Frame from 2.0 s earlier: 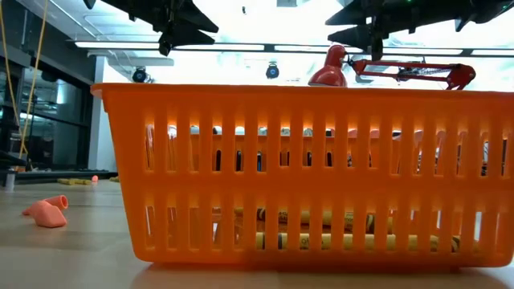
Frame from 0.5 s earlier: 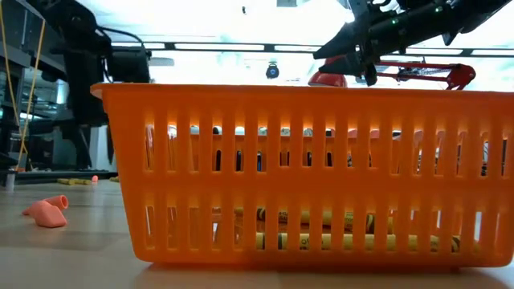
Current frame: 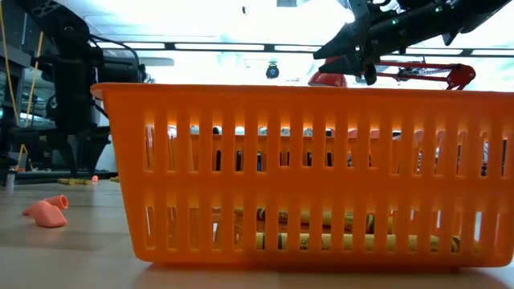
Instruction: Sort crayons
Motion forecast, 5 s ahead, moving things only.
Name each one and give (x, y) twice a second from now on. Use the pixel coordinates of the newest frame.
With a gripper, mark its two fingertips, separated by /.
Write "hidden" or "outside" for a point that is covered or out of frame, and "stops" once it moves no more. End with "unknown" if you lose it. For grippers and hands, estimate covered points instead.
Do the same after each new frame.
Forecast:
yellow crayon: (83, 182) (83, 182) (83, 182) (86, 182) (184, 89) (229, 17) (244, 10) (247, 11) (246, 13) (288, 30) (337, 42)
robot's left gripper: (76, 178)/(89, 175) (74, 179)/(86, 177) (78, 187)/(88, 185) (88, 184)/(88, 184) (192, 117)/(192, 117) outside (240, 16)/(240, 16) (245, 19)/(245, 19) (245, 19)/(245, 19) (213, 45)/(216, 40) (201, 50)/(206, 45)
robot's right gripper: (315, 58)/(320, 69) (315, 58)/(320, 70) (315, 58)/(320, 70) (315, 59)/(320, 70) (315, 58)/(320, 70) outside/(311, 17) outside/(283, 8) outside/(249, 10) (246, 2)/(246, 4) (287, 29)/(287, 29) (323, 32)/(323, 32)

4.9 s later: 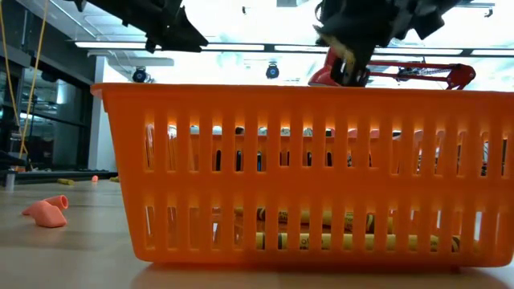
yellow crayon: (336, 47) (341, 22) (321, 148) (309, 229) (307, 236) stops
robot's left gripper: (201, 49)/(207, 44) (198, 55)/(203, 52) (197, 57)/(202, 54) (197, 57)/(202, 54) (199, 54)/(205, 48) (241, 18)/(242, 3) (239, 12)/outside (238, 14)/outside (236, 26)/(238, 13) (235, 30)/(237, 18) (235, 31)/(237, 18)
robot's right gripper: (321, 41)/(321, 41) (325, 20)/(325, 20) (297, 54)/(295, 68) (373, 44)/(351, 95) (431, 93)/(423, 116) (332, 7)/(332, 29) (329, 2)/(330, 24) (370, 131)/(391, 135) (435, 174)/(464, 172) (457, 190)/(489, 190) (463, 195)/(466, 195)

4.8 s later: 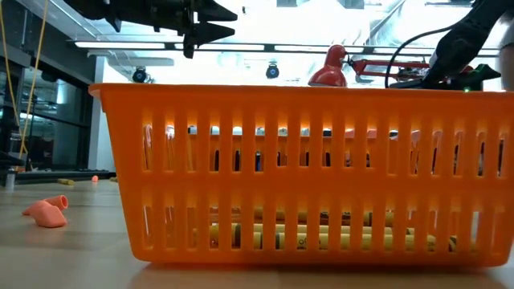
yellow crayon: hidden hidden hidden hidden hidden (296, 2) (317, 74) (277, 196) (269, 221) stops
robot's left gripper: (235, 31)/(237, 18) (232, 24)/(234, 10) (215, 14)/(218, 3) (217, 12)/outside (219, 1)/outside (217, 8)/outside (217, 10)/outside (216, 15)/(219, 5) (216, 17)/(219, 8) (214, 28)/(217, 18) (215, 26)/(218, 14)
robot's right gripper: (460, 195)/(484, 196) (459, 190)/(460, 190) (350, 105)/(350, 105) outside outside (299, 4)/(299, 5) outside (361, 48)/(356, 74) (400, 70)/(384, 92) (357, 74)/(353, 92) (305, 9)/(306, 24)

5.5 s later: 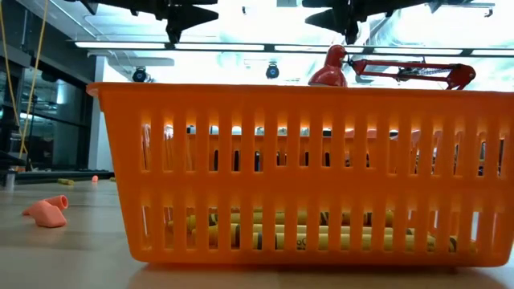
yellow crayon: (66, 181) (66, 181) (66, 181) (66, 181) (66, 181) (66, 181) (66, 181) (66, 181) (67, 182) (75, 182) (84, 182)
robot's left gripper: (218, 15)/(217, 2) (218, 13)/outside (218, 17)/(218, 6) (217, 18)/(218, 7) (216, 23)/(218, 11) (184, 99)/(193, 94) (92, 159)/(110, 161) (74, 159)/(93, 161) (58, 168)/(78, 171) (57, 183)/(75, 187) (82, 182)/(83, 182)
robot's right gripper: (304, 5)/(306, 20) (305, 11)/(307, 26) (308, 25)/(310, 38) (309, 26)/(311, 40) (310, 30)/(312, 44) (315, 45)/(318, 58) (316, 58)/(320, 69) (313, 84)/(317, 93) (316, 88)/(320, 96) (325, 97)/(328, 104) (324, 97)/(328, 104)

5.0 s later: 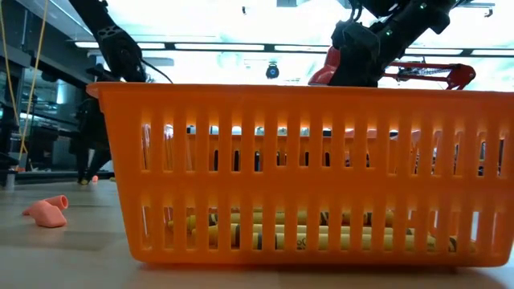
yellow crayon: (84, 182) hidden hidden (219, 32) (225, 25) (239, 22) (286, 32) (321, 55) (311, 128) (301, 200) (297, 230)
robot's left gripper: (82, 182)/(83, 182) (147, 160)/(147, 160) (204, 78)/(204, 78) (206, 38)/(206, 38) (204, 41)/(204, 41) (227, 35)/(227, 35) (285, 5)/(285, 5) (278, 67)/(278, 67) (274, 92)/(263, 83) (268, 38)/(267, 28) (236, 43)/(239, 31)
robot's right gripper: (324, 97)/(328, 104) (322, 94)/(327, 103) (307, 75)/(312, 85) (299, 60)/(303, 71) (293, 34)/(296, 53) (308, 1)/(305, 28) outside/(347, 13) outside/(353, 23) (359, 1)/(351, 25) (354, 6)/(348, 29) outside/(326, 17)

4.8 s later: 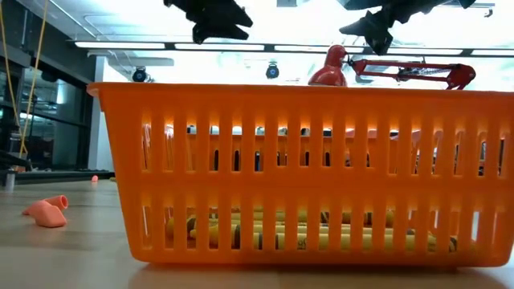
yellow crayon: (117, 180) (117, 180) (117, 180) (117, 180) (117, 180) (117, 180) (117, 180) hidden hidden (230, 25) (234, 18)
robot's left gripper: (247, 36)/(251, 25) (226, 46)/(228, 35) (223, 39)/(225, 30) (222, 41)/(225, 29) (172, 102)/(184, 98) (132, 174)/(146, 171) (111, 175)/(125, 174) (107, 185)/(117, 185) (127, 165)/(128, 165) (216, 65)/(217, 65) (229, 23)/(229, 23)
robot's right gripper: (348, 10)/(343, 31) outside/(296, 14) (273, 13)/(275, 31) (274, 5)/(276, 22) (273, 17)/(276, 33) (273, 20)/(276, 37) (274, 25)/(276, 41) (274, 29)/(277, 45) (275, 30)/(277, 46) (290, 18)/(293, 34) outside/(293, 12)

